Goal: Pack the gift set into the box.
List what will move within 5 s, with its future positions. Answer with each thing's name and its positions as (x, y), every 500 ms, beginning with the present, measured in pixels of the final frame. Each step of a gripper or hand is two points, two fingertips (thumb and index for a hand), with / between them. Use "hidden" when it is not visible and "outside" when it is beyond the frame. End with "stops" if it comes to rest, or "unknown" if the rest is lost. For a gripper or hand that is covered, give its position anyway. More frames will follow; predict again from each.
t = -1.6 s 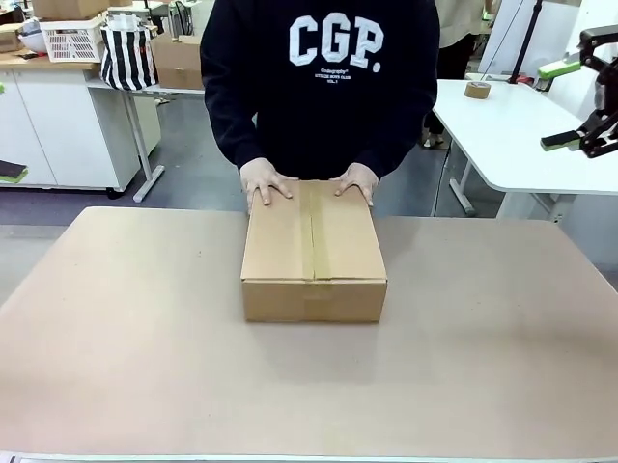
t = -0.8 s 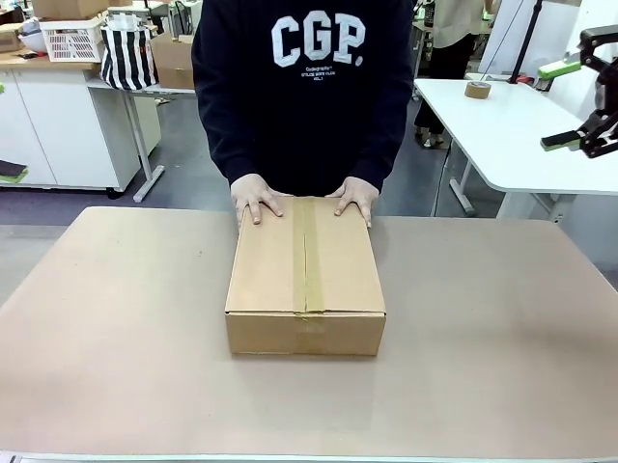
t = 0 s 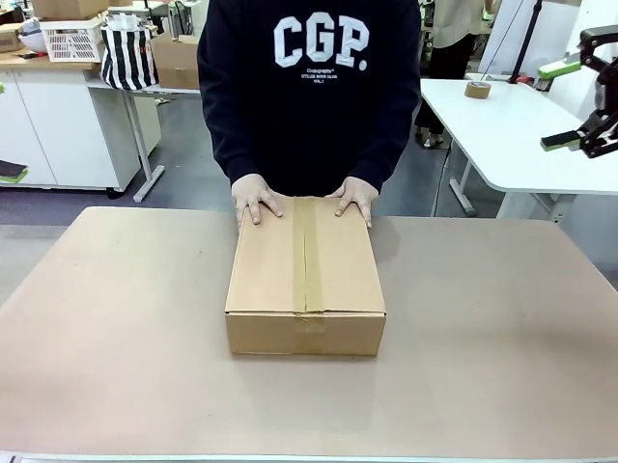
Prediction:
hand on the left: (293, 195)/(280, 215) (289, 196)/(281, 216) (286, 198)/(281, 216) (284, 198)/(279, 215) (283, 198)/(278, 214) (285, 198)/(279, 215) (285, 198)/(278, 215) (285, 198)/(279, 215) (285, 198)/(279, 217) (285, 198)/(278, 216) (298, 191)/(293, 207)
hand on the right: (325, 196)/(337, 215) (326, 196)/(338, 216) (326, 197)/(338, 216) (325, 197)/(336, 215) (324, 196)/(336, 214) (326, 196)/(337, 214) (325, 196)/(336, 214) (325, 196)/(337, 215) (326, 197)/(337, 215) (325, 196)/(336, 215) (338, 195)/(348, 210)
robot's left gripper: outside/(21, 170) (63, 145)/(84, 193) (182, 194)/(187, 179) (193, 172)/(193, 152) (246, 189)/(236, 148) (243, 264)/(247, 232) (239, 260)/(242, 228) (254, 251)/(255, 217) (266, 263)/(267, 232) stops
robot's right gripper: (543, 145)/(539, 79) (470, 150)/(459, 113) (380, 130)/(367, 136) (378, 139)/(366, 157) (358, 215)/(372, 239) (361, 227)/(365, 259) (359, 228)/(362, 259) (341, 232)/(345, 258) stops

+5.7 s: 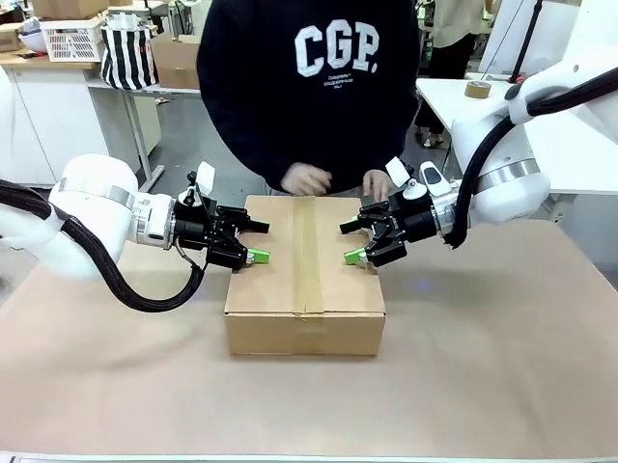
brown tape roll: (477, 90) (476, 90) (474, 90) (465, 91) (422, 93) (379, 94) (353, 98) (362, 106) (355, 109) (343, 114) (341, 117)
hand on the left: (329, 176)/(327, 187) (348, 180)/(344, 190) (366, 183)/(361, 193) (377, 178)/(372, 188) (361, 139)/(357, 147) (344, 101)/(342, 107) (339, 76)/(343, 77) (351, 77)/(359, 79) (340, 77)/(348, 80) (326, 83)/(332, 85) (323, 87)/(330, 93)
hand on the right: (366, 194)/(378, 202) (402, 157)/(413, 161) (438, 119)/(449, 120) (459, 89)/(470, 88) (419, 85)/(431, 91) (379, 81)/(392, 94) (354, 80)/(365, 87) (364, 84)/(376, 90) (355, 85)/(367, 91) (339, 88)/(352, 95) (335, 90)/(348, 95)

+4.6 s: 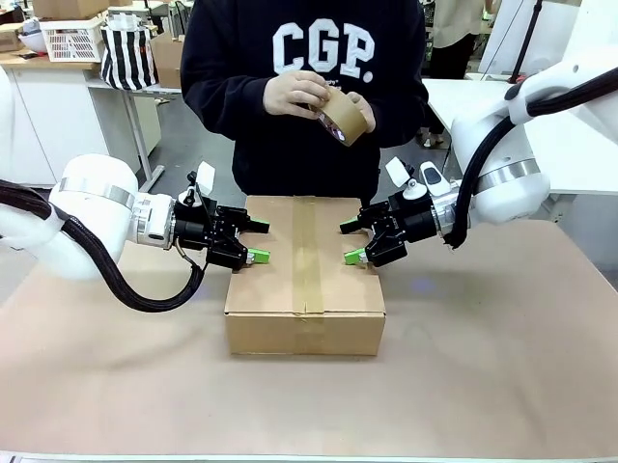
brown tape roll: (341, 116) (341, 117) (336, 118) (328, 130) (309, 146) (307, 173) (305, 200) (306, 203) (306, 205) (308, 196) (308, 183)
hand on the left: (323, 84)/(329, 87) (323, 88)/(330, 95) (323, 86)/(324, 95) (318, 96)/(323, 101) (306, 130)/(313, 133) (309, 238)/(319, 244) (311, 345)/(324, 355) (310, 348)/(320, 361) (311, 344)/(318, 363) (304, 277)/(307, 303) (297, 166)/(306, 190)
hand on the right: (336, 89)/(350, 95) (335, 91)/(348, 95) (339, 98)/(348, 106) (329, 101)/(337, 113) (303, 114)/(320, 135) (303, 150)/(320, 169) (302, 187)/(320, 204) (304, 191)/(321, 207) (303, 195)/(321, 209) (306, 185)/(323, 199) (307, 169)/(322, 184)

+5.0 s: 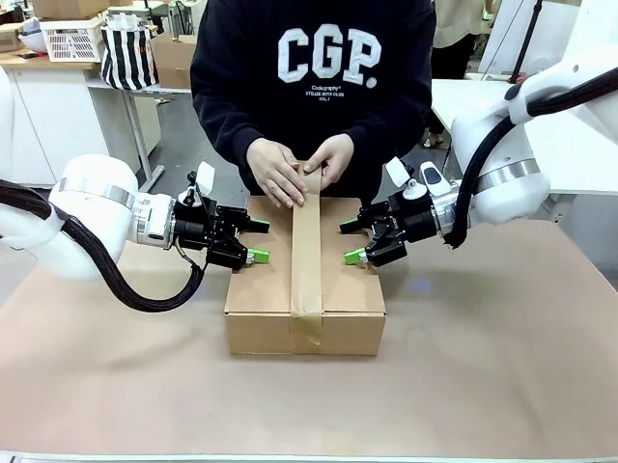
brown tape roll: (308, 183) (311, 166) (308, 163) (305, 179) (302, 196) (323, 193) (366, 196) (385, 198) (386, 190) hidden hidden
hand on the left: (297, 166)/(306, 190) (298, 157)/(308, 183) (295, 153)/(304, 178) (298, 170)/(308, 194) (301, 187)/(311, 210) (301, 191)/(312, 210) (304, 189)/(312, 204) (311, 180)/(311, 192) outside outside outside
hand on the right: (307, 169)/(322, 184) (308, 147)/(323, 163) (307, 151)/(321, 163) (305, 169)/(318, 179) (303, 187)/(316, 195) (318, 182)/(334, 192) (359, 182)/(373, 193) (380, 185)/(388, 196) (380, 179)/(387, 189) outside outside

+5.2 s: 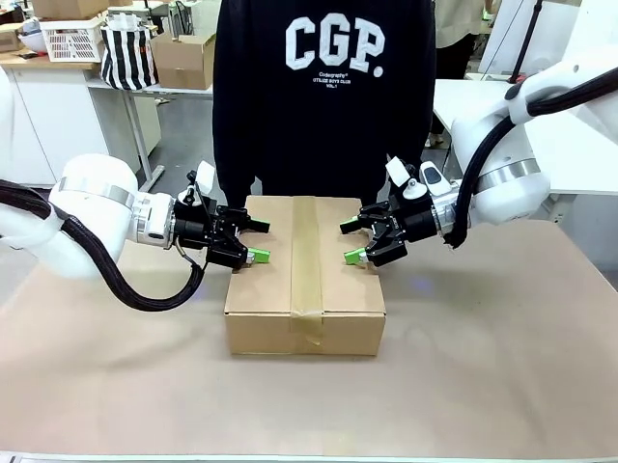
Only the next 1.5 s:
robot's left gripper: (270, 259)/(271, 229) (263, 221)/(265, 207) (214, 183)/(227, 204) (131, 158)/(153, 204)
robot's right gripper: (340, 233)/(344, 259) (345, 218)/(345, 224) (376, 204)/(379, 181) (463, 209)/(470, 171)

